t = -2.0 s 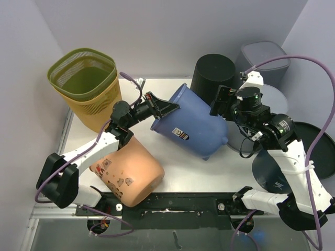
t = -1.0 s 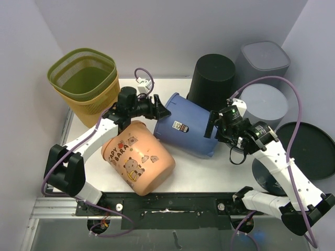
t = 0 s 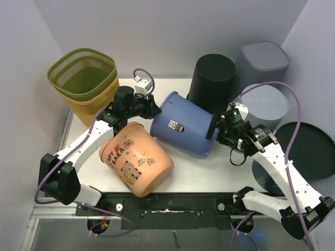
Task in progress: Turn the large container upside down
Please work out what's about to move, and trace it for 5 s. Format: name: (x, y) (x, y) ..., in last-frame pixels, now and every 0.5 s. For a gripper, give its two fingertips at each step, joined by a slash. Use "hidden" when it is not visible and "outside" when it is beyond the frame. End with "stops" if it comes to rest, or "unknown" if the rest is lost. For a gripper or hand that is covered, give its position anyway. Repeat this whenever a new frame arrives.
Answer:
blue plastic bucket: (184, 124) (184, 124) (184, 124) (184, 122) (185, 121) (185, 121) (185, 121) (184, 121) (184, 120) (189, 116) (189, 112)
robot's left gripper: (158, 109)/(161, 110) (159, 109)/(160, 110) (160, 109)/(160, 109) (160, 108)/(160, 108) (161, 107)/(161, 107) (161, 107)/(162, 107) (159, 109)/(160, 109) (158, 110)/(159, 110) (156, 110)/(156, 110) (157, 115)/(157, 115) (157, 121)/(157, 122)
robot's right gripper: (208, 135)/(227, 141) (205, 138)/(223, 145) (196, 145)/(211, 152) (192, 145)/(207, 150) (191, 134)/(205, 136) (208, 123)/(222, 132) (210, 118)/(223, 128) (205, 119)/(217, 129) (203, 119)/(215, 127) (205, 110)/(217, 117) (196, 100)/(209, 106)

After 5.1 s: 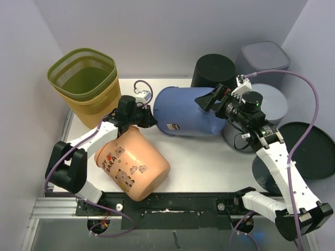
blue plastic bucket: (189, 111) (185, 110) (179, 109) (171, 108) (168, 107) (163, 99) (162, 81) stops
orange capybara bucket: (132, 163) (127, 169) (125, 171) (129, 166) (135, 161) (141, 155) (145, 151) (146, 148) (156, 149) (166, 149) (174, 149)
robot's left gripper: (157, 122)/(157, 122) (156, 126)/(157, 126) (152, 129)/(159, 130) (150, 113)/(160, 116) (131, 89)/(144, 92) (112, 106)/(126, 108) (114, 118)/(128, 120) (118, 125)/(130, 127) (139, 127)/(141, 127) (152, 126)/(154, 126) (163, 120)/(164, 120)
robot's right gripper: (195, 99)/(208, 105) (185, 85)/(198, 90) (169, 78)/(181, 82) (167, 80)/(180, 83) (173, 122)/(189, 121) (162, 106)/(178, 108) (156, 85)/(172, 88) (177, 112)/(193, 112) (194, 135)/(211, 136) (190, 151)/(204, 155) (196, 148)/(208, 157)

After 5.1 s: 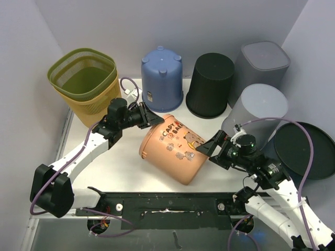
orange capybara bucket: (175, 149) (175, 146) (180, 140) (182, 137) (189, 147) (176, 152) (177, 150) (177, 148) (189, 133) (201, 128) (201, 124)
robot's left gripper: (162, 120)/(163, 120) (162, 118)/(163, 118) (161, 112)/(162, 112) (160, 109)/(162, 108) (167, 124)/(171, 124) (163, 118)/(168, 117) (139, 119)/(147, 121) (141, 130)/(149, 132) (157, 150)/(163, 151) (180, 131)/(186, 131) (171, 107)/(178, 107)
robot's right gripper: (196, 148)/(207, 158) (191, 146)/(203, 155) (190, 128)/(205, 134) (186, 116)/(201, 121) (171, 105)/(185, 109) (178, 112)/(194, 113) (198, 128)/(216, 129) (195, 136)/(214, 136) (205, 108)/(225, 112) (211, 105)/(231, 109) (193, 144)/(209, 141)

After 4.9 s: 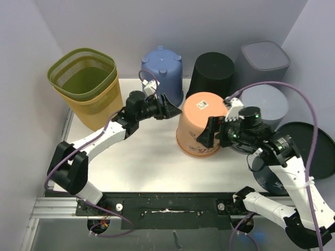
orange capybara bucket: (202, 125) (200, 120) (195, 107) stops
black round bin: (210, 85) (209, 83) (207, 73) stops
yellow mesh basket: (91, 96) (91, 96) (91, 96) (91, 96) (92, 96) (89, 100) (99, 105) (134, 115) (139, 117) (143, 118) (135, 128)
green mesh basket: (86, 86) (86, 86) (86, 86) (86, 86) (87, 86) (84, 90) (92, 95) (119, 102) (113, 91) (91, 58) (65, 58)
robot's left gripper: (175, 111)/(181, 111) (137, 80)/(145, 79) (126, 78)/(135, 77) (106, 61)/(119, 60) (110, 79)/(116, 79) (111, 79)/(113, 79) (114, 79)/(114, 79) (123, 81)/(123, 81) (114, 65)/(114, 65) (85, 35)/(85, 35) (64, 32)/(64, 32)
robot's right gripper: (196, 139)/(213, 136) (190, 131)/(208, 133) (192, 113)/(209, 116) (202, 109)/(220, 112) (201, 108)/(219, 111) (200, 108)/(218, 111) (196, 105)/(214, 108) (182, 97)/(197, 97) (173, 98)/(189, 97) (173, 100)/(189, 99) (175, 101)/(191, 100)

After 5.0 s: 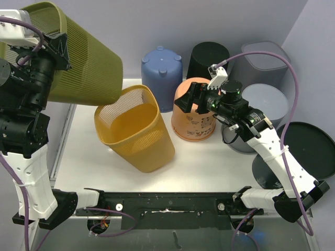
yellow mesh basket: (135, 129) (153, 140) (153, 140) (153, 140) (152, 141) (156, 146) (155, 146) (143, 137) (137, 140) (142, 140) (136, 153)
green mesh basket: (64, 59) (69, 46) (81, 89) (90, 99) (97, 96) (94, 99) stops
robot's left gripper: (64, 31)/(64, 31) (64, 18)/(64, 18) (91, 56)/(91, 56) (100, 68)/(100, 68) (96, 70)/(109, 67) (85, 61)/(100, 57) (91, 90)/(104, 84) (83, 91)/(97, 84) (63, 65)/(80, 58) (77, 74)/(92, 68) (90, 85)/(103, 79)
robot's right gripper: (175, 101)/(191, 100) (178, 102)/(194, 102) (178, 106)/(194, 105) (142, 135)/(158, 123) (119, 154)/(132, 138) (116, 153)/(130, 136) (116, 149)/(121, 144) (121, 137)/(121, 137) (132, 123)/(132, 122) (152, 117)/(152, 117) (158, 141)/(172, 140)

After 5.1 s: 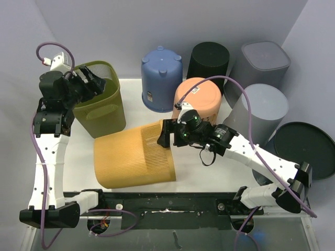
yellow mesh basket: (135, 155) (135, 155) (135, 155) (137, 154) (146, 148) (135, 136) (135, 139) stops
robot's left gripper: (92, 87)/(105, 81) (99, 118)/(113, 112) (85, 148)/(99, 139) (98, 154)/(110, 145) (109, 139)/(120, 131) (120, 109)/(128, 104) (131, 104)/(135, 99) (113, 89)/(122, 85) (114, 116)/(124, 112) (142, 125)/(149, 124) (122, 106)/(136, 103)
robot's right gripper: (159, 141)/(174, 139) (164, 136)/(174, 134) (163, 137)/(170, 135) (167, 137)/(170, 137) (177, 134)/(180, 133) (174, 138)/(176, 138) (164, 143)/(173, 142) (171, 130)/(188, 126) (182, 109)/(201, 109) (202, 101)/(221, 107) (203, 102)/(222, 108)

